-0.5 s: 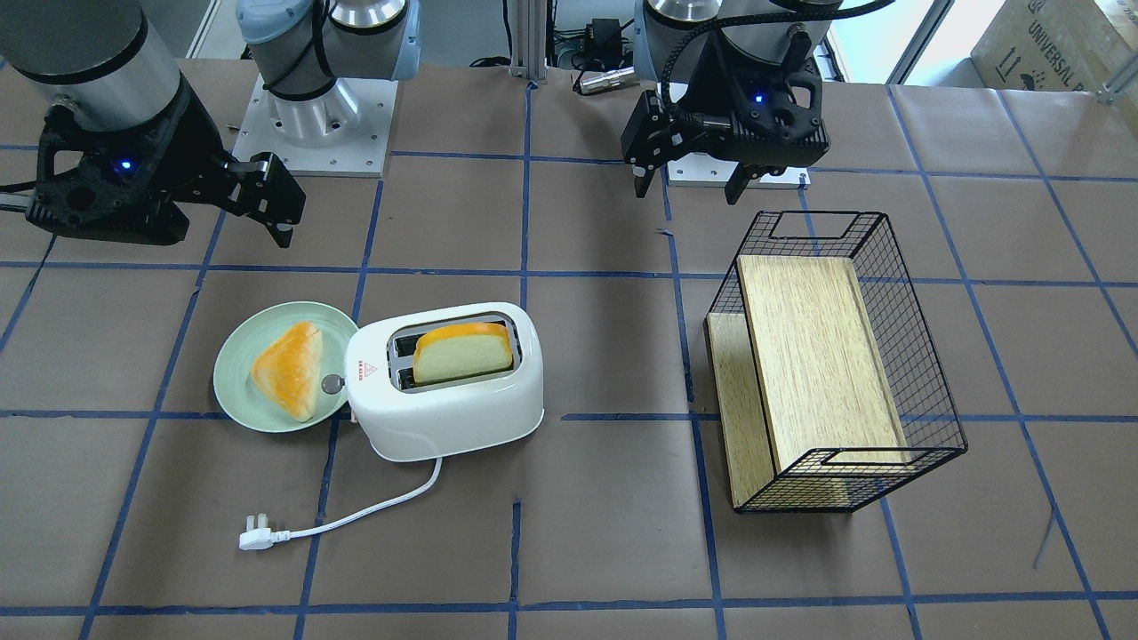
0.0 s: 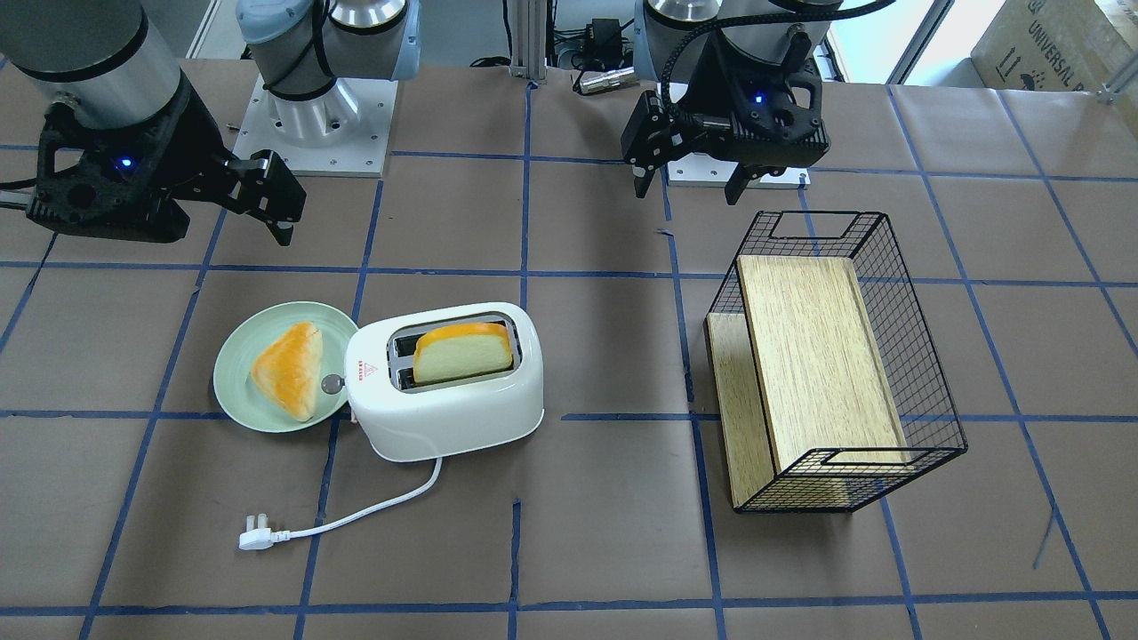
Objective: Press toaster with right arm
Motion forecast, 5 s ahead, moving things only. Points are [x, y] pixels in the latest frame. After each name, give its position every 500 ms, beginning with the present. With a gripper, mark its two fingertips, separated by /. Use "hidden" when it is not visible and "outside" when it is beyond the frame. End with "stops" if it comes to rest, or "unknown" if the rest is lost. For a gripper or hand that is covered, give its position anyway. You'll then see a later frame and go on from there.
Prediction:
left gripper: [284, 244]/[178, 238] [288, 244]/[182, 238] [292, 244]/[185, 238] [291, 244]/[185, 238] [276, 248]/[196, 244] [261, 253]/[206, 250] [255, 270]/[222, 268] [269, 313]/[247, 312] [283, 355]/[272, 355] [302, 374]/[295, 374] [325, 378]/[318, 378]

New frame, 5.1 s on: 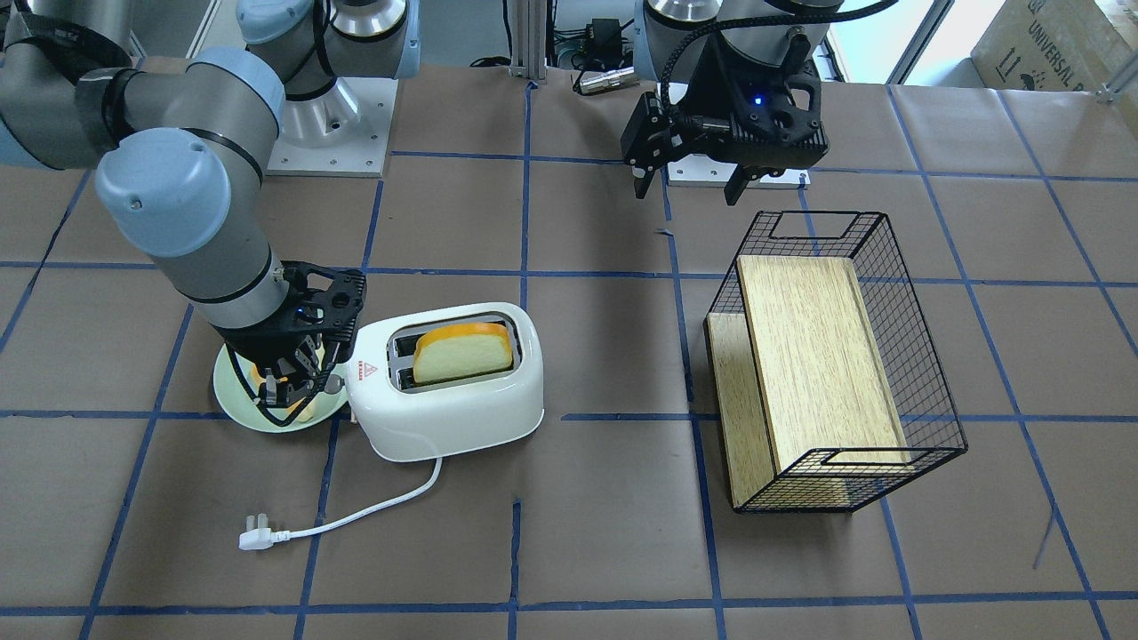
grey toaster lever knob: [333, 382] [335, 392] [338, 400] [339, 404] [339, 408] [338, 405] [334, 390] stops
left gripper: [331, 379]/[324, 379] [334, 388]/[327, 388] [338, 397]/[331, 397] [339, 401]/[332, 401] [341, 405]/[334, 405] [332, 397]/[325, 397] [308, 373]/[301, 373] [293, 336]/[285, 336] [285, 286]/[277, 288] [284, 274]/[259, 276] [283, 267]/[240, 268]

